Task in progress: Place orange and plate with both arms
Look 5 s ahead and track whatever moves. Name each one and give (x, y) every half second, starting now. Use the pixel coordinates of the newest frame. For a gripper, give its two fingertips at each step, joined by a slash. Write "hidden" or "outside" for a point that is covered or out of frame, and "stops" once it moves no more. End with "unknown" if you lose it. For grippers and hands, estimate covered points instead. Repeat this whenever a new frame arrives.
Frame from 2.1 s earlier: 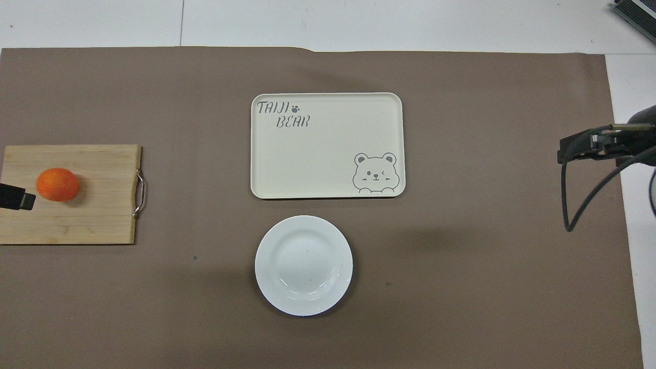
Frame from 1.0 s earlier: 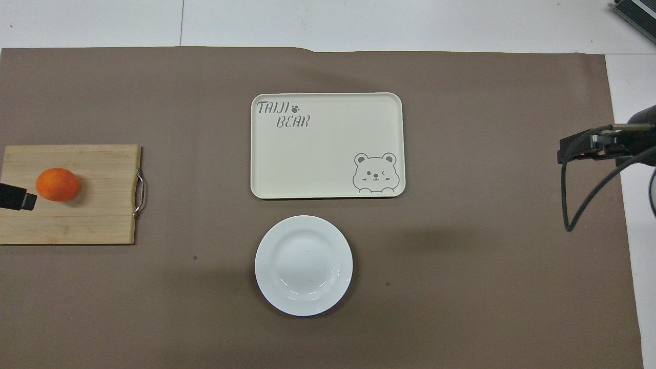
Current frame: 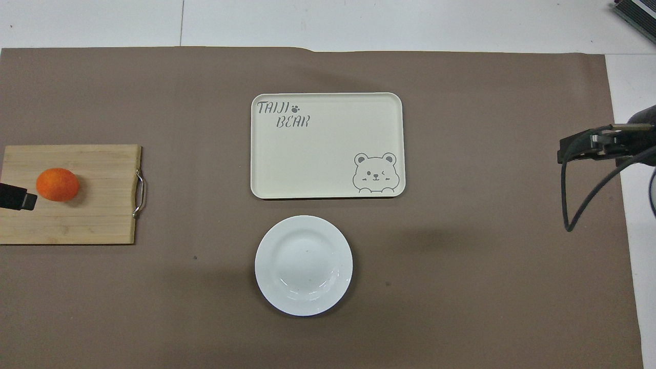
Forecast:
robot's left gripper: (27, 201)/outside (27, 201)/outside (27, 201)/outside (28, 201)/outside (29, 201)/outside (30, 201)/outside (21, 190)/outside outside (23, 155)/outside (55, 170)/(17, 168) (70, 181)/(34, 180)

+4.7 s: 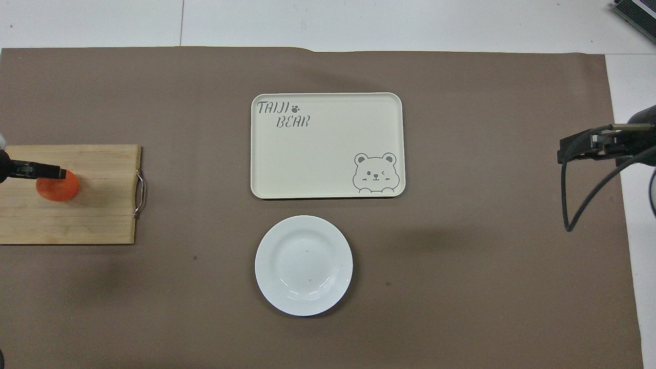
orange: (57, 184) (57, 184) (52, 179) (62, 176) (148, 193) (237, 222) (277, 253) (298, 264) stops
robot's left gripper: (60, 173)/(23, 171) (70, 182)/(35, 181) (65, 178)/(35, 177) (72, 171)/(41, 166) (153, 178)/(121, 177) (255, 215)/(221, 215) (295, 250)/(262, 248) (315, 257)/(285, 255) (314, 260)/(284, 258) (319, 252)/(281, 251) (289, 193)/(247, 194)
robot's right gripper: (617, 161)/(562, 157) (617, 161)/(562, 157) (617, 161)/(562, 157) (617, 161)/(562, 157) (617, 161)/(562, 157) (617, 161)/(562, 157) (617, 161)/(562, 157) (617, 161)/(562, 158) (612, 164)/(558, 161) (578, 180)/(529, 178) (492, 198)/(453, 198)

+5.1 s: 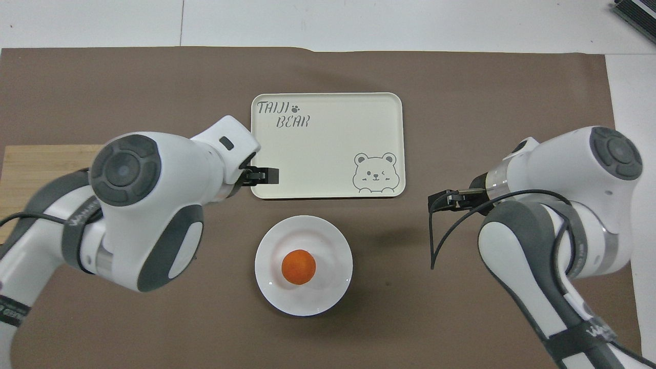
orange: (298, 266) (298, 266) (298, 266) (297, 267) (291, 263) (295, 237) (297, 205) (335, 166) (345, 149) (340, 136) (336, 139)
white plate: (303, 265) (303, 265) (303, 265) (302, 265) (297, 262) (302, 257) (306, 229) (323, 186) (329, 158) (328, 142) (327, 139)
robot's left gripper: (268, 176)/(225, 176) (140, 145)/(87, 141) (34, 171)/outside (22, 182)/outside (11, 191)/outside stops
robot's right gripper: (469, 207)/(432, 207) (401, 233)/(369, 229) (364, 249)/(336, 246) (348, 256)/(325, 253) (331, 259)/(328, 258) (336, 253)/(334, 253) (341, 227)/(338, 227) (361, 185)/(359, 185) (363, 156)/(361, 156) (360, 142)/(358, 142) (372, 138)/(355, 133)

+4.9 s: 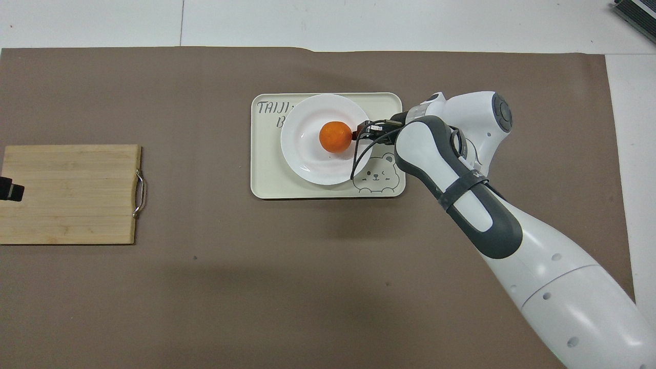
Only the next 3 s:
orange: (335, 136) (341, 147) (341, 152) stops
robot's right gripper: (367, 139)/(354, 136) (407, 124)/(379, 121) (470, 108)/(435, 114) (542, 121)/(499, 127) (594, 154)/(542, 155) (618, 179)/(562, 178) (616, 181)/(561, 180)

